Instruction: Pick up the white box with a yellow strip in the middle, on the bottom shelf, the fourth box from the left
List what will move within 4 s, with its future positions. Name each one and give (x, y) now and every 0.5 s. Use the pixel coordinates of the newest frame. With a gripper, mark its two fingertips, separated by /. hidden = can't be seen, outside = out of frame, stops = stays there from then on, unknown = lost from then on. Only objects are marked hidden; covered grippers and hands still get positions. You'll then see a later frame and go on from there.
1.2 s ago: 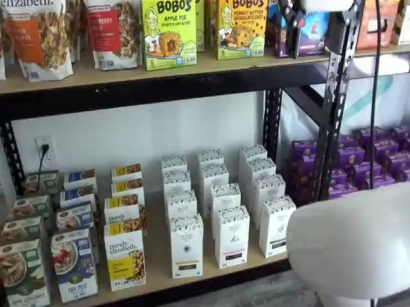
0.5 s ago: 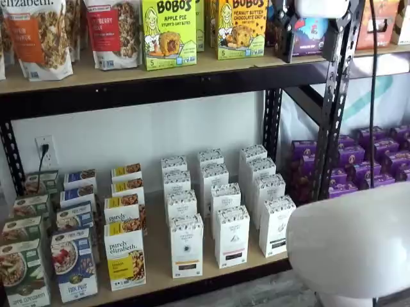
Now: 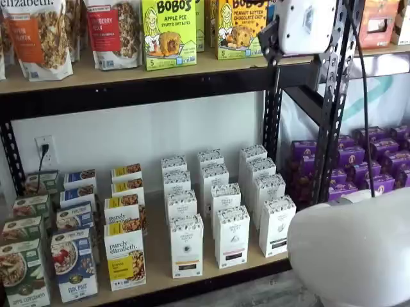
gripper: (273, 86)/(311, 84) (265, 112)/(301, 109) (251, 129)/(284, 123) (236, 143)/(268, 137) (224, 159)/(255, 154) (218, 175)/(246, 172) (211, 185)/(238, 183) (204, 200)/(230, 197) (201, 207)/(226, 203)

